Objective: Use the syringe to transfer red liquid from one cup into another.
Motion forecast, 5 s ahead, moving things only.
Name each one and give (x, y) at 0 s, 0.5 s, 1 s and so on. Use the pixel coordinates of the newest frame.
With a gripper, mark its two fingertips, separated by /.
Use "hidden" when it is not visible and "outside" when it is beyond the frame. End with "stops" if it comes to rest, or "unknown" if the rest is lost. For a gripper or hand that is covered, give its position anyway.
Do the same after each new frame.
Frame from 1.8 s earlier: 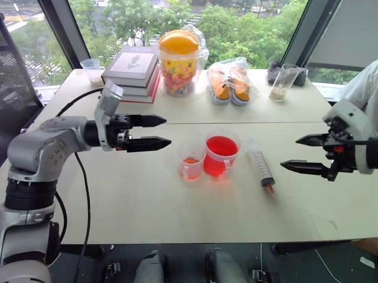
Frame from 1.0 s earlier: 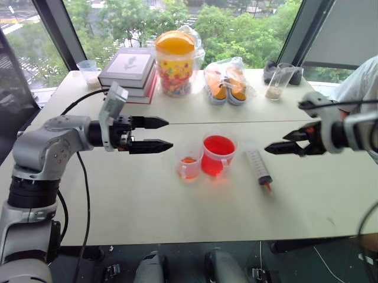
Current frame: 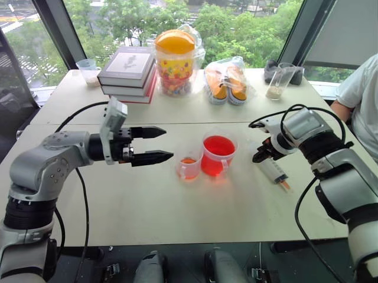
clear plastic syringe with orange tip: (266, 165) (266, 115) (243, 105) (225, 111) (223, 117) (222, 121) (224, 122) (225, 120) (226, 117) (227, 114) (226, 104)
left gripper: (167, 131)/(174, 154) (169, 127)/(175, 149) (176, 116)/(182, 137) (190, 104)/(195, 126) (211, 97)/(216, 118) (225, 100)/(230, 114) (232, 99)/(236, 105) (233, 94)/(237, 98) (234, 89)/(238, 93) (229, 81)/(235, 95) (199, 77)/(207, 96)
right gripper: (258, 149)/(253, 161) (265, 107)/(252, 111) (246, 97)/(229, 102) (230, 102)/(211, 109) (227, 111)/(209, 118) (226, 116)/(208, 122) (227, 117)/(209, 122) (230, 116)/(211, 121) (230, 116)/(212, 122) (231, 112)/(213, 118) (230, 101)/(211, 108)

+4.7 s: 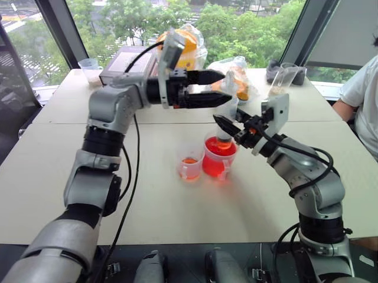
clear plastic syringe with orange tip: (227, 112) (225, 98) (193, 104) (193, 117) (194, 120) (190, 124) (187, 126) (188, 123) (206, 106) (253, 79) (266, 143)
left gripper: (226, 76)/(233, 97) (182, 78)/(190, 94) (166, 80)/(174, 96) (174, 72)/(182, 88) (194, 84)/(198, 91) (196, 89)/(198, 93) (191, 94)/(194, 97) (187, 87)/(190, 99) (167, 98)/(174, 118) (170, 114)/(176, 135) (174, 118)/(180, 139)
right gripper: (232, 108)/(213, 115) (229, 96)/(210, 103) (196, 103)/(178, 111) (197, 114)/(180, 123) (198, 118)/(181, 126) (194, 120)/(177, 129) (190, 117)/(172, 126) (191, 115)/(174, 123) (211, 97)/(193, 103) (258, 66)/(241, 71) (267, 130)/(254, 137)

